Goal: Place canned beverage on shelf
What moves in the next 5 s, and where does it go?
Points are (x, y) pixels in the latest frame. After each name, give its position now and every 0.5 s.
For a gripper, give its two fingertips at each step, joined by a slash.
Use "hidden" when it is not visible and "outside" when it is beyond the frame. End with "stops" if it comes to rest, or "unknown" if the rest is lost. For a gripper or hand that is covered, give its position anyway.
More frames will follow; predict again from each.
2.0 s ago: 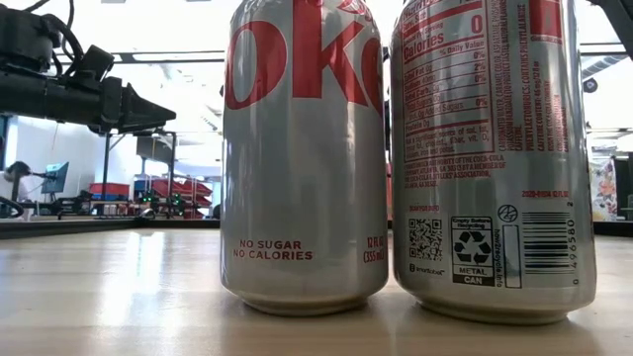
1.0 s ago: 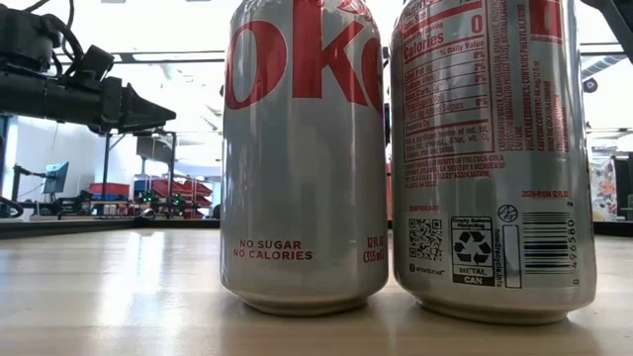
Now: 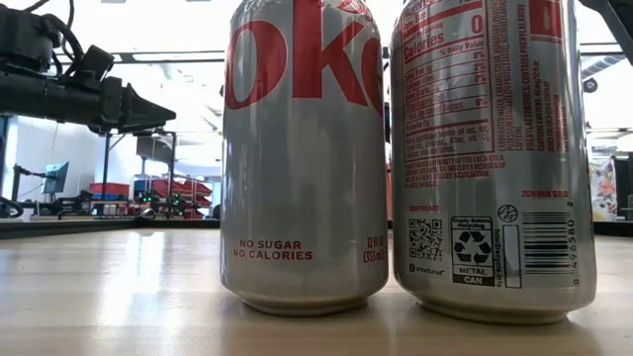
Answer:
robot's right gripper: (426, 172)/(449, 172) (422, 169)/(450, 167) (416, 161)/(450, 156) (442, 167)/(486, 170) (441, 151)/(498, 158) (489, 90)/(550, 109) (508, 2)/(566, 59) outside/(520, 21) outside/(499, 27) outside/(495, 35) outside/(480, 89)

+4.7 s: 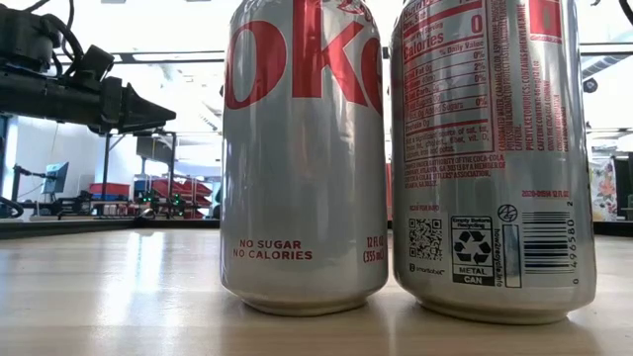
silver Diet Coke can: (493, 144) (493, 144) (492, 144) (481, 135) (466, 125) hidden hidden hidden hidden hidden hidden
robot's right gripper: outside/(485, 38) (450, 65)/(470, 127) (415, 96)/(457, 138) (441, 109)/(470, 134) (382, 92)/(422, 113) (342, 138)/(387, 143) (318, 165)/(365, 167) (328, 168)/(378, 162) (322, 167)/(358, 160) (339, 167)/(349, 157) (343, 185)/(348, 180)

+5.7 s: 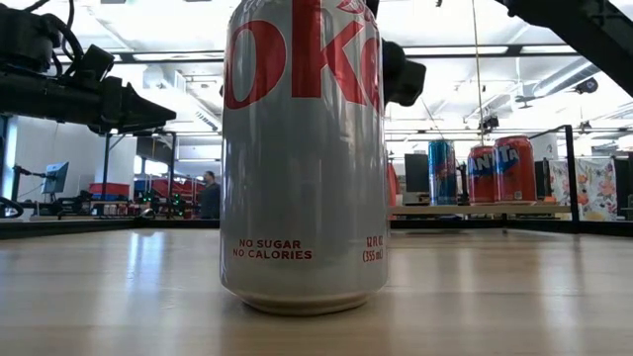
robot's right gripper: (353, 186)/(366, 171) (347, 174)/(387, 169) (324, 156)/(379, 156) (317, 144)/(375, 146) (323, 143)/(380, 142) (331, 146)/(389, 147) (331, 154)/(388, 160) (325, 161)/(380, 168) (324, 167)/(369, 169) (322, 160)/(364, 161) (364, 159)/(409, 167)

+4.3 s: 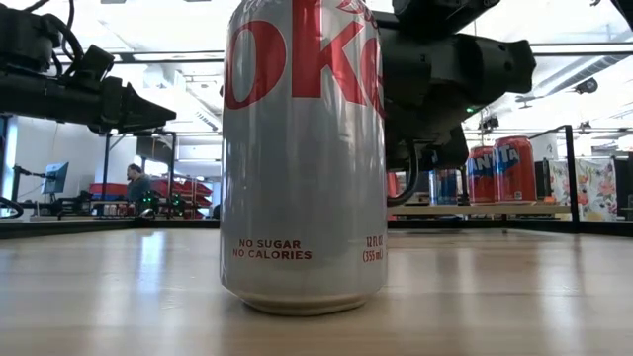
silver Diet Coke can: hidden hidden hidden (419, 150) (419, 146) (406, 161) (410, 173) (409, 175) (405, 175) stops
robot's right gripper: (324, 169)/(366, 172) (339, 160)/(382, 166) (379, 147)/(423, 153) (383, 129)/(425, 133) (394, 131)/(430, 131) (381, 149)/(414, 147) (386, 159)/(418, 157) (388, 165)/(418, 164) (384, 166)/(413, 165) stops

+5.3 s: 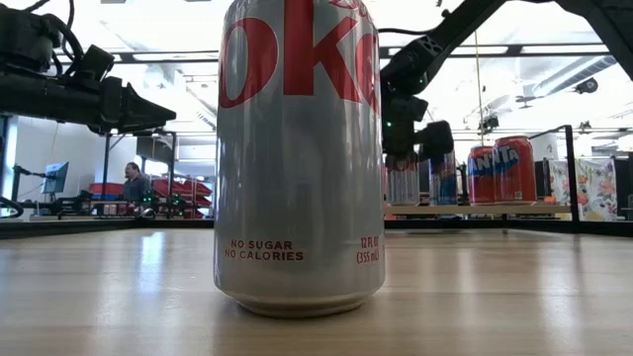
robot's right gripper: (378, 168)/(412, 164) (372, 166)/(407, 161) (378, 164)/(413, 157) (372, 161)/(408, 156) (361, 166)/(399, 159) (360, 158)/(399, 152) (397, 137)/(437, 139) (395, 105)/(437, 122) (394, 98)/(448, 110) (397, 51)/(472, 67) (355, 9)/(455, 28)

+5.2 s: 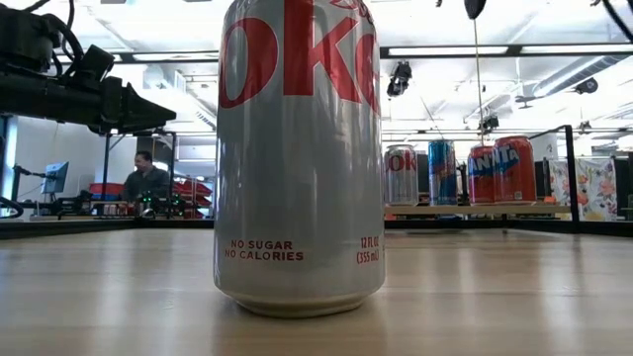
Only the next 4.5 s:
robot's right gripper: (354, 12)/(449, 34) (321, 26)/(398, 56) (253, 53)/(313, 84) (223, 110)/(280, 134) (218, 118)/(274, 142) (214, 145)/(272, 165) (218, 150)/(272, 168) (245, 157)/(283, 167) (313, 140)/(350, 142) (323, 135)/(360, 137)

